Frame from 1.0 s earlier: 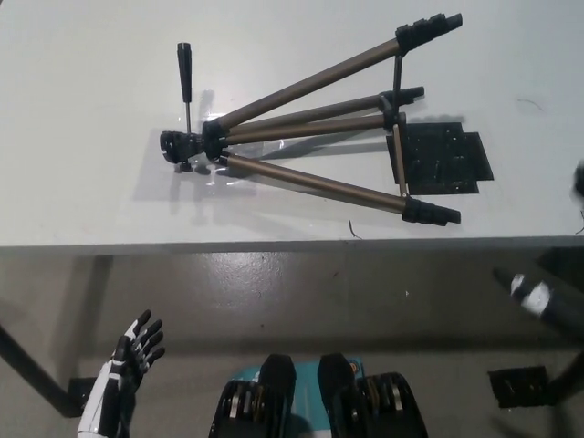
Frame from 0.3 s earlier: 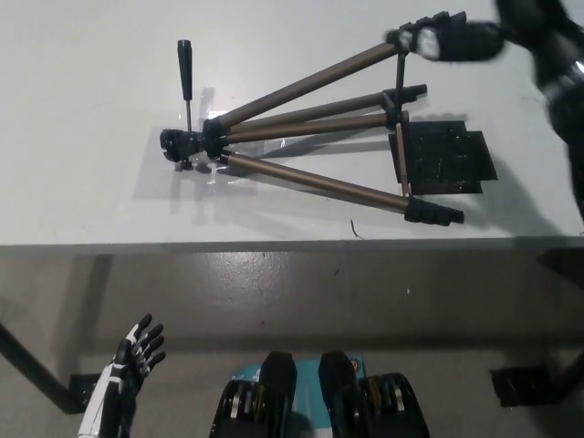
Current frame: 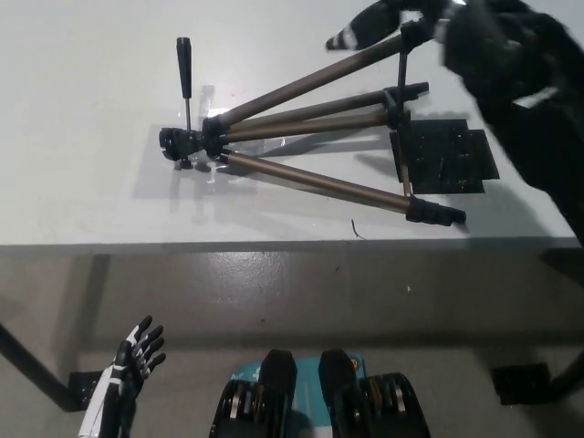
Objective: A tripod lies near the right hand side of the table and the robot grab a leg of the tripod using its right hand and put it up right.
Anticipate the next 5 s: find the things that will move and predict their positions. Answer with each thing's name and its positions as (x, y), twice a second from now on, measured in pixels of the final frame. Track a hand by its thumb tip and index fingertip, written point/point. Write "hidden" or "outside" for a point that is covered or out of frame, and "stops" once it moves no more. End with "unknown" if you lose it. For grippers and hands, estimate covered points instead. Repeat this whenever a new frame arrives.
bronze and black tripod: (321, 124) (321, 124) (329, 123) (332, 125) (336, 80) (351, 15) (346, 13) (335, 55) (332, 50) stops
left robot hand: (126, 342)/(150, 318) (126, 350)/(151, 326) (127, 352)/(151, 327) (128, 354)/(152, 328) (129, 358)/(153, 332) (133, 368)/(159, 342) (138, 373)/(164, 346) (140, 371)/(167, 344) (140, 372)/(166, 344) (140, 373)/(166, 345) (140, 376)/(166, 349)
right robot hand: (327, 45)/(351, 0) (309, 97)/(267, 21) (334, 95)/(318, 80) (338, 95)/(321, 82) (350, 44)/(326, 8) (387, 0)/(381, 0) (393, 13)/(389, 9) (380, 65)/(380, 40) (376, 54)/(400, 24) (351, 23)/(413, 0) (391, 32)/(464, 20)

